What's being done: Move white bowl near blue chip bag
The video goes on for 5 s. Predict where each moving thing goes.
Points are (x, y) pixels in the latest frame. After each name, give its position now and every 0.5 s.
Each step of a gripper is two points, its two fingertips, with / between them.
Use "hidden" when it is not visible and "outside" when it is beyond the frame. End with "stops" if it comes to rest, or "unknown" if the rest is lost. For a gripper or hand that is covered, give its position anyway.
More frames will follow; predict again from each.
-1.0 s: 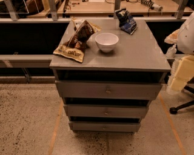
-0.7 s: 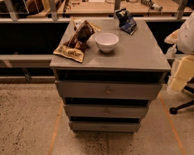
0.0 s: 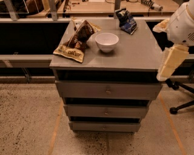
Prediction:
white bowl: (107, 42) (107, 42) (107, 42) (107, 42) (107, 42) (107, 42) (107, 42) (106, 41) (105, 40) (113, 31) (123, 23)
robot gripper with yellow fingers: (161, 79)/(154, 30) (143, 64)/(134, 22) (135, 63)/(126, 25) (129, 62)/(123, 25) (121, 56)/(118, 20) (111, 51)/(112, 30) (103, 49)/(105, 37) (101, 48)/(102, 40) (101, 45)/(102, 41) (108, 37)/(110, 34) (117, 31)/(119, 27)

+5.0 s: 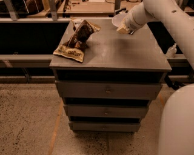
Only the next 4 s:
white bowl: (123, 23) (122, 22) (123, 20) (125, 19) (127, 22) (128, 25) (128, 29) stops
robot gripper with yellow fingers: (117, 31)/(119, 27) (116, 30)/(118, 26) (117, 29)/(119, 25) (119, 28)/(121, 24) (121, 29)/(122, 26) (121, 31)/(123, 27) (122, 33)/(124, 29) (122, 39)/(126, 25) (128, 37)/(134, 21)

